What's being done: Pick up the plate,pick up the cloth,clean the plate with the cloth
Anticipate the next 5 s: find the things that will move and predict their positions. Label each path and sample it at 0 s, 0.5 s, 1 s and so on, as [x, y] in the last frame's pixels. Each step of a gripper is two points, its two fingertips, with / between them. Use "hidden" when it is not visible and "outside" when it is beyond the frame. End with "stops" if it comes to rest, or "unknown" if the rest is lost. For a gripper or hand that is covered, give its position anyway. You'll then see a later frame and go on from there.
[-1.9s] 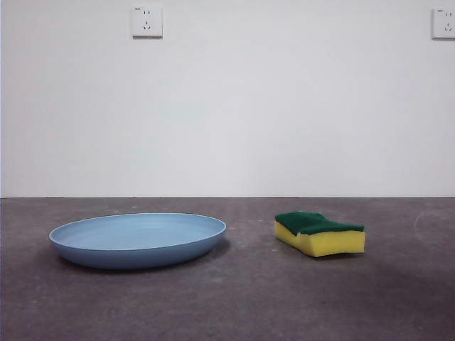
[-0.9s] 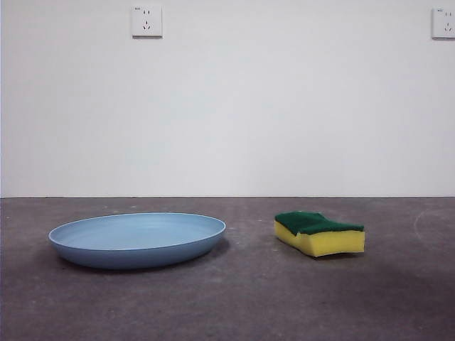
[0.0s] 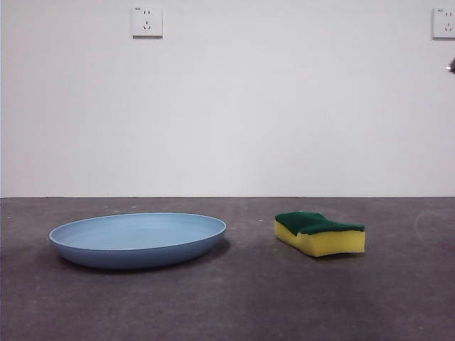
blue plate: [137, 240] [137, 240] [137, 240] [137, 240] [137, 240] [137, 240] [141, 235] [137, 154] [101, 98] [90, 99] [99, 140]
yellow and green sponge: [319, 234] [319, 234] [319, 234] [319, 234] [319, 234] [319, 234] [319, 234] [319, 234] [319, 234] [320, 236] [296, 148]
left gripper: outside outside [47, 114]/[11, 134] [67, 141]/[33, 158] [86, 205]/[51, 219] [98, 235]/[63, 241] [84, 228]/[75, 225] [80, 137]/[70, 135] [39, 78]/[30, 76] [22, 77]/[13, 75] [42, 114]/[32, 111]
right gripper: [448, 68]/[454, 72] [415, 76]/[423, 81] [393, 73]/[440, 101] [385, 72]/[446, 108] [386, 74]/[448, 111] [387, 75]/[448, 111] [382, 72]/[436, 103] [326, 79]/[366, 100] [298, 173]/[334, 174] [306, 232]/[327, 226] [296, 144]/[308, 138]

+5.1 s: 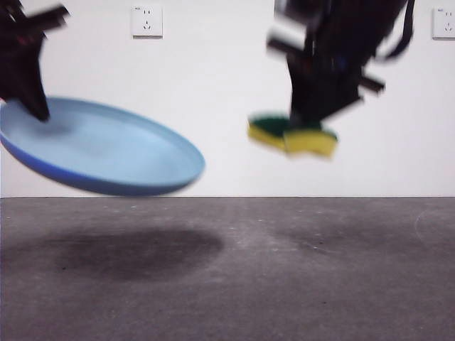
blue plate: [101, 146] [200, 128] [199, 149] [200, 142] [215, 132] [207, 135] [164, 183] [154, 235] [152, 238] stops
yellow and green sponge: [292, 136] [241, 71] [221, 161] [260, 138] [209, 142] [260, 110] [234, 47] [291, 55] [312, 172] [326, 237] [324, 239]
left gripper: [45, 119]/[36, 117] [136, 119]/[126, 118] [134, 123]/[125, 121] [132, 125]/[123, 123] [147, 112]/[138, 110] [140, 118]/[131, 116] [108, 156]/[99, 155] [100, 224]/[91, 222] outside [82, 0]/[57, 5] [82, 0]/[58, 5]
right gripper: [294, 130]/[306, 125] [243, 61]/[254, 63] [225, 151]/[237, 144] [261, 135]/[272, 130] [216, 138]/[229, 131] [257, 109]/[268, 104] [236, 38]/[248, 42] [291, 44]/[304, 46] [309, 166]/[321, 163] [302, 238]/[346, 227] [300, 141]/[350, 146]

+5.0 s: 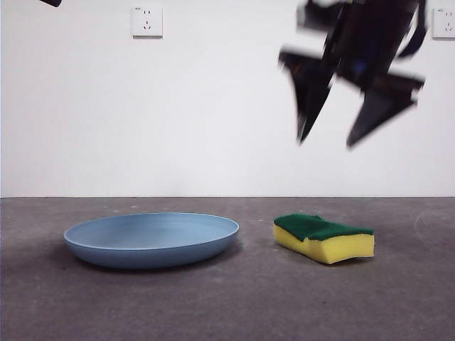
left gripper: [82, 0]/[58, 5] outside [26, 25]/[22, 31] [12, 68]/[8, 76] outside outside outside outside outside outside outside
right gripper: [300, 141]/[350, 146] outside [378, 32]/[382, 38] [384, 37]/[387, 43] [384, 37]/[387, 43] [384, 37]/[387, 43] [384, 37]/[387, 43] [384, 37]/[387, 43] [384, 37]/[387, 43] [384, 37]/[387, 43] outside

